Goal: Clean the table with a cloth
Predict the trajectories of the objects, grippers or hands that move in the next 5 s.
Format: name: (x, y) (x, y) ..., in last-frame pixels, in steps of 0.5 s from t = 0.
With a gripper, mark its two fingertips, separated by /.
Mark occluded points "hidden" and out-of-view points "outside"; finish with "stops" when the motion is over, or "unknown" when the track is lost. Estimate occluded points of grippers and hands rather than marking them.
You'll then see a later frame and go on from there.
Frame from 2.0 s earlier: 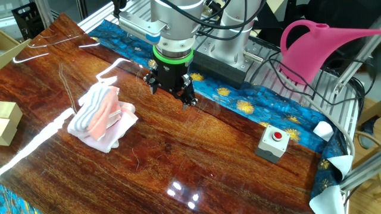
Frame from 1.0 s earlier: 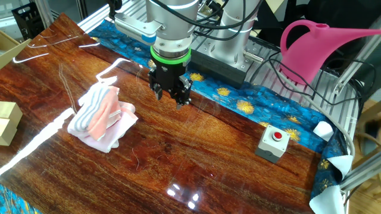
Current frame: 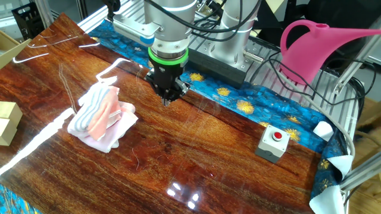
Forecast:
gripper: (165, 103)/(165, 103) (158, 103)/(158, 103) (152, 105)/(143, 100) (150, 109)/(128, 98) (143, 111)/(114, 97) (135, 112)/(106, 99) (129, 113)/(101, 99) (123, 115)/(95, 102) (125, 117)/(98, 104) (122, 117)/(99, 108) (117, 117)/(104, 112)

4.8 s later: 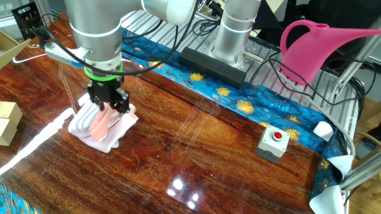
gripper: (121, 116)/(102, 109) (114, 115)/(108, 113) (111, 114)/(111, 114) (111, 114)/(111, 114) (111, 114)/(111, 114) (112, 115)/(110, 114) (118, 118)/(104, 110) (123, 119)/(97, 104) (121, 123)/(96, 108) (122, 127)/(97, 112) (121, 132)/(97, 116)

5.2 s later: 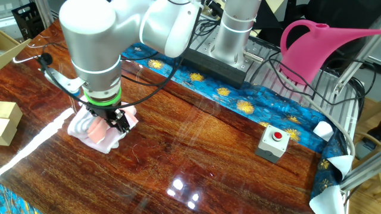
pink and white striped cloth: (102, 121) (103, 122) (104, 122) (106, 121) (108, 121) (110, 122) (114, 123) (123, 129) (131, 136) (140, 141) (149, 145)
gripper: (122, 133)/(97, 117) (122, 136)/(98, 121) (121, 135)/(99, 122) (115, 130)/(106, 124) (116, 130)/(109, 126) (118, 129)/(111, 126) (121, 131)/(115, 127) (129, 136)/(123, 132) (137, 144)/(132, 140) (146, 152)/(141, 147) (154, 156)/(150, 151)

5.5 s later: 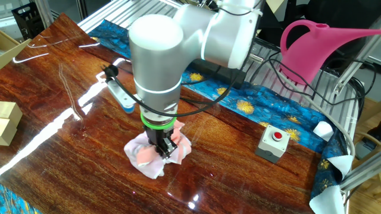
pink and white striped cloth: (158, 149) (161, 150) (164, 151) (168, 152) (168, 151) (167, 152) (167, 153) (168, 154) (173, 156) (183, 161) (191, 165)
gripper: (162, 157)/(157, 152) (167, 159)/(163, 154) (171, 160)/(167, 155) (172, 160)/(168, 154) (172, 161)/(167, 155) (173, 159)/(167, 154) (173, 159)/(167, 155) (173, 159)/(167, 155) (180, 163)/(174, 158) (190, 167)/(185, 162) (198, 170)/(192, 165)

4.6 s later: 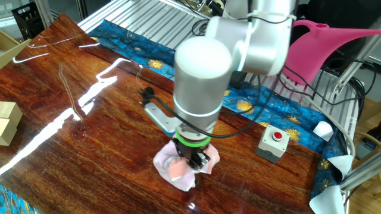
pink and white striped cloth: (185, 162) (192, 165) (198, 169) (197, 174) (195, 178) (195, 178) (194, 178) (193, 178) (192, 176) (189, 175) (186, 173)
gripper: (192, 168)/(186, 162) (199, 171)/(194, 165) (204, 175)/(199, 169) (203, 180)/(199, 173) (199, 186)/(195, 179) (199, 185)/(195, 178) (200, 185)/(195, 179) (200, 184)/(195, 179) (201, 184)/(194, 179) (197, 182)/(191, 177) (193, 178)/(186, 174)

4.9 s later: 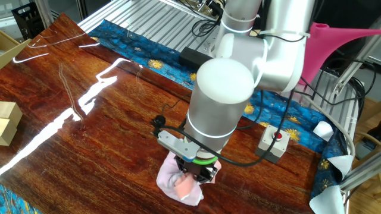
pink and white striped cloth: (187, 174) (182, 168) (176, 162) (167, 156) (165, 157) (163, 158) stops
gripper: (194, 179)/(187, 175) (189, 175)/(183, 171) (183, 168)/(176, 165) (176, 163)/(170, 160) (173, 163)/(166, 160) (172, 162)/(166, 159) (172, 163)/(166, 159) (174, 164)/(164, 158) (178, 166)/(162, 155) stops

